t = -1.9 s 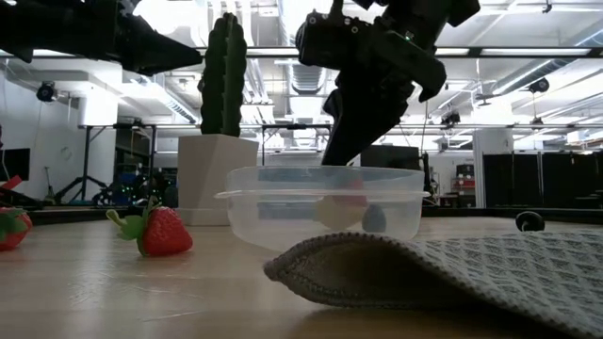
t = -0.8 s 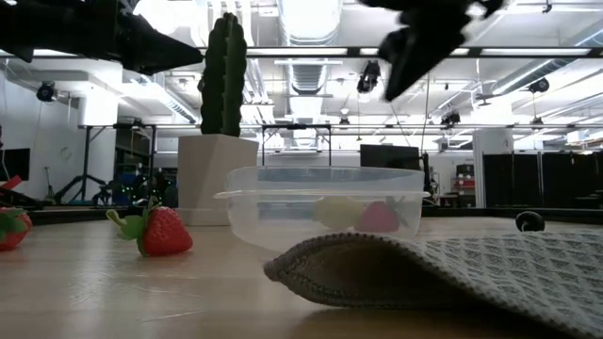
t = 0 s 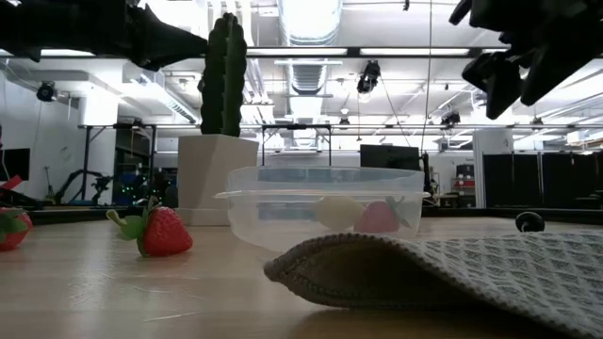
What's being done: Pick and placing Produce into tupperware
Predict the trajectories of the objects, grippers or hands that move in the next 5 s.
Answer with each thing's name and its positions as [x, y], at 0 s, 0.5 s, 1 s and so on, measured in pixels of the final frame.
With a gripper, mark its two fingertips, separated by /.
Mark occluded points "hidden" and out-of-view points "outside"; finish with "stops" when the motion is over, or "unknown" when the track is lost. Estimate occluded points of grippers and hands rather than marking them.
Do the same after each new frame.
dark cherry: [529, 223] [529, 223] [529, 223] [529, 223] [529, 223] [529, 223] [529, 223] [530, 223] [526, 219] [485, 191] [397, 141]
robot's right gripper: [523, 105]/[491, 118] [537, 172]/[502, 175] [548, 206]/[511, 204] [544, 215]/[509, 212] [548, 226]/[513, 222] [548, 233]/[515, 228] [547, 233]/[514, 228] [540, 235]/[524, 233] [538, 235]/[524, 233] [492, 199]/[481, 198] [396, 128]/[388, 130]

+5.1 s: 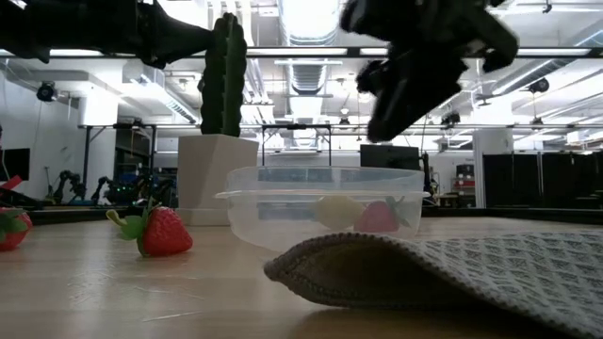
dark cherry: [379, 131] [351, 185] [304, 218] [278, 219] stops
robot's left gripper: [212, 43]/[212, 39] [212, 44]/[212, 40] [212, 43]/[212, 39] [213, 44]/[212, 40] [214, 55]/[214, 51] stops
robot's right gripper: [381, 136]/[373, 138] [356, 181]/[347, 179] [357, 178]/[342, 176] [326, 127]/[323, 124] [337, 173]/[333, 174] [342, 195]/[336, 196] [346, 209]/[340, 209] [341, 226]/[336, 225] [338, 226]/[336, 225] [337, 224]/[337, 223] [338, 214]/[338, 214]

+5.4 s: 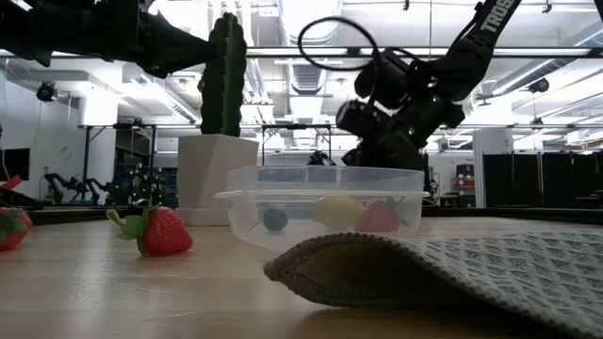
robot's right gripper: [335, 203]/[333, 203] [332, 215]/[327, 213] [333, 224]/[329, 222] [332, 224]/[330, 223] [330, 223]/[330, 223] [330, 220]/[330, 220] [331, 219]/[329, 218] [332, 219]/[326, 216] [331, 228]/[325, 227] [328, 226]/[324, 225] [327, 226]/[325, 225]

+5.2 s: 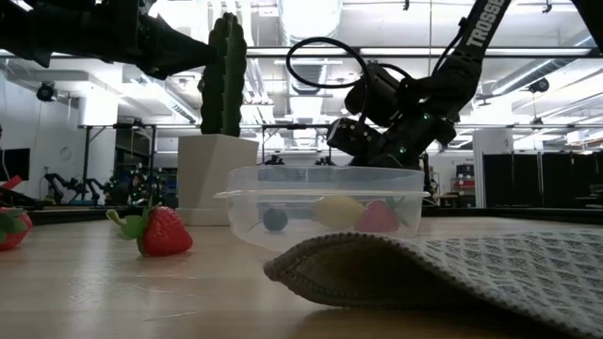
small blueberry: hidden hidden [325, 171] [333, 187] [341, 211] [341, 222] stops
robot's right gripper: [327, 226]/[325, 225] [322, 195]/[321, 195] [318, 148]/[317, 148] [335, 177]/[332, 177] [339, 184]/[334, 185] [335, 181]/[328, 183] [299, 155]/[299, 155] [314, 191]/[313, 192] [320, 205]/[320, 204] [309, 222]/[310, 220] [315, 221]/[317, 218]

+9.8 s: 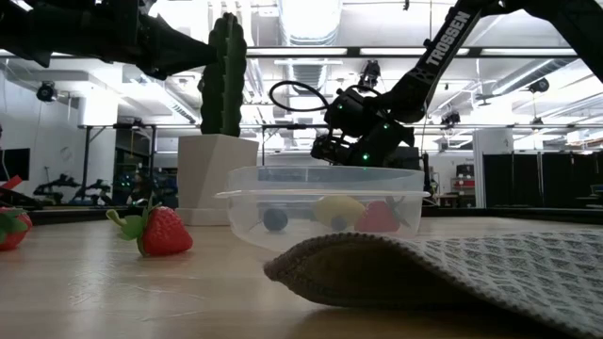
dark blueberry: [315, 216] [315, 212] [315, 208] [316, 164] [310, 111] [315, 172] [319, 201] [322, 215] [321, 222] stops
robot's right gripper: [313, 220]/[313, 220] [313, 217]/[313, 217] [311, 211]/[312, 211] [308, 171]/[308, 172] [310, 108]/[309, 110] [314, 177]/[313, 177] [317, 191]/[317, 192] [320, 198]/[318, 198] [312, 153]/[308, 157] [408, 54]/[403, 59] [481, 26]/[467, 36]

